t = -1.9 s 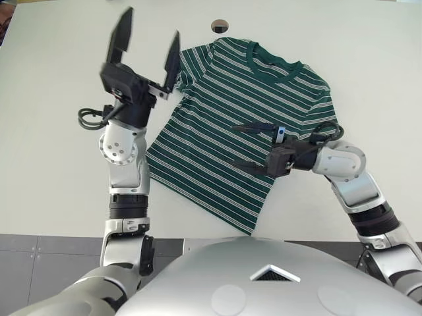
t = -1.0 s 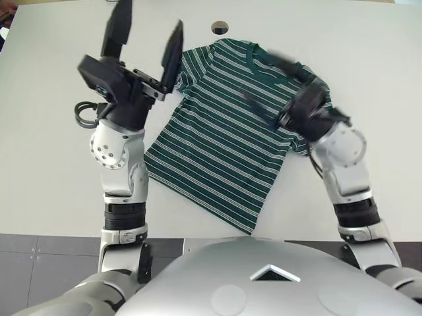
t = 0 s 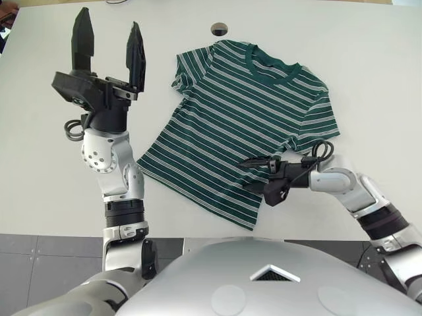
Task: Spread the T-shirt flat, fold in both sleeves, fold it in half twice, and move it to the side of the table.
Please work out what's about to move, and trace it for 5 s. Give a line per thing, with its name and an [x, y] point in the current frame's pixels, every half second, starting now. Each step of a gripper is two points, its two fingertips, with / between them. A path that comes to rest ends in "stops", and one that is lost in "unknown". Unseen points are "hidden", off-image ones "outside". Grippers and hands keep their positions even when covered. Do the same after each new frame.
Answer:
green striped T-shirt: [236, 128] [277, 135] [285, 136] [285, 136] [285, 136] [285, 136] [275, 137] [261, 135] stops
left gripper: [85, 7]/[134, 22] [75, 1]/[136, 4] [136, 80]/[170, 83] [186, 112]/[204, 110] [200, 104]/[211, 99] [200, 106]/[205, 102] [183, 112]/[187, 108] [167, 107]/[170, 104] [183, 89]/[186, 86] [211, 89]/[214, 86] [210, 48]/[220, 50]
right gripper: [238, 164]/[241, 187] [310, 172]/[322, 197] [321, 129]/[326, 166] [314, 112]/[314, 152] [308, 117]/[308, 156] [304, 116]/[305, 155] [299, 116]/[300, 155] [292, 119]/[293, 157] [290, 121]/[290, 159] [291, 116]/[292, 155] [341, 72]/[322, 96]

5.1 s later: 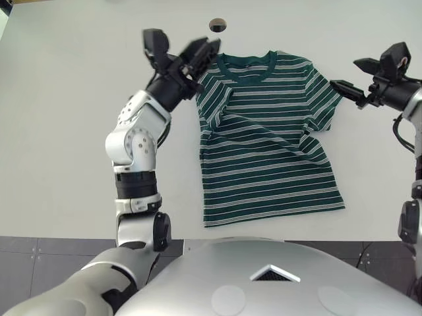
left gripper: [208, 38]/[220, 40] [121, 4]/[136, 3] [110, 2]/[123, 0] [108, 1]/[121, 0] [106, 0]/[118, 0] [108, 0]/[118, 0] [110, 0]/[118, 0] [123, 22]/[138, 27] [165, 125]/[170, 138] [214, 201]/[205, 216] [226, 206]/[216, 220]
right gripper: [353, 62]/[330, 82] [340, 86]/[320, 95] [331, 92]/[328, 95] [318, 81]/[315, 85] [305, 70]/[302, 74] [281, 74]/[279, 78] [270, 75]/[268, 79] [297, 63]/[292, 71] [341, 134]/[342, 149] [349, 194]/[357, 209] [332, 195]/[339, 209]

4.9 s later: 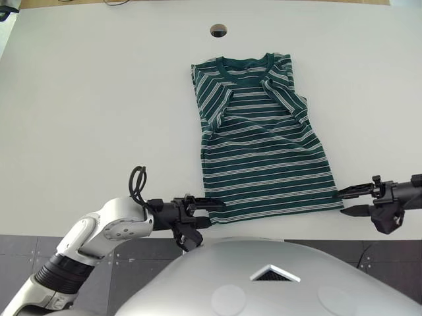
green striped T-shirt: [261, 140] [261, 140] [256, 140] [245, 139] [238, 128] [236, 121] [232, 124] [213, 140] [209, 137] stops
left gripper: [226, 205]/[215, 221] [223, 210]/[218, 217] [216, 198]/[213, 202] [192, 131]/[192, 137] [175, 89]/[177, 94] [179, 79]/[182, 88] [207, 141]/[205, 149] [196, 91]/[193, 97] [165, 62]/[169, 74] [155, 152]/[155, 168] [161, 164]/[158, 181]
right gripper: [332, 195]/[340, 211] [331, 196]/[334, 204] [319, 192]/[320, 196] [306, 132]/[305, 137] [299, 85]/[298, 92] [283, 64]/[281, 78] [249, 116]/[249, 128] [193, 169]/[197, 180] [243, 152]/[246, 167] [270, 168]/[273, 186] [247, 168]/[252, 187]

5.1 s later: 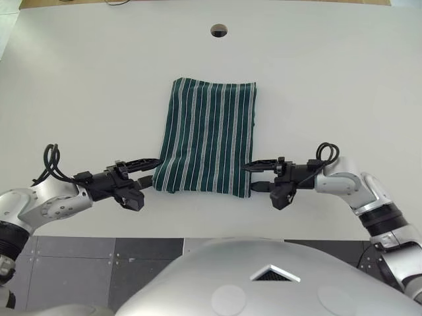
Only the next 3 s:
green striped T-shirt: [208, 138] [208, 138] [208, 138] [223, 178] [220, 158] [218, 151] [218, 149]
left gripper: [163, 161]/[159, 178] [169, 164]/[164, 177] [171, 172]/[168, 174] [179, 215]/[179, 223] [176, 162]/[176, 171] [153, 116]/[159, 124] [132, 88]/[140, 93]
right gripper: [241, 167]/[245, 186] [230, 163]/[237, 180] [230, 169]/[234, 172] [259, 199]/[265, 206] [252, 150]/[257, 160] [255, 97]/[249, 107] [221, 135]/[219, 150]

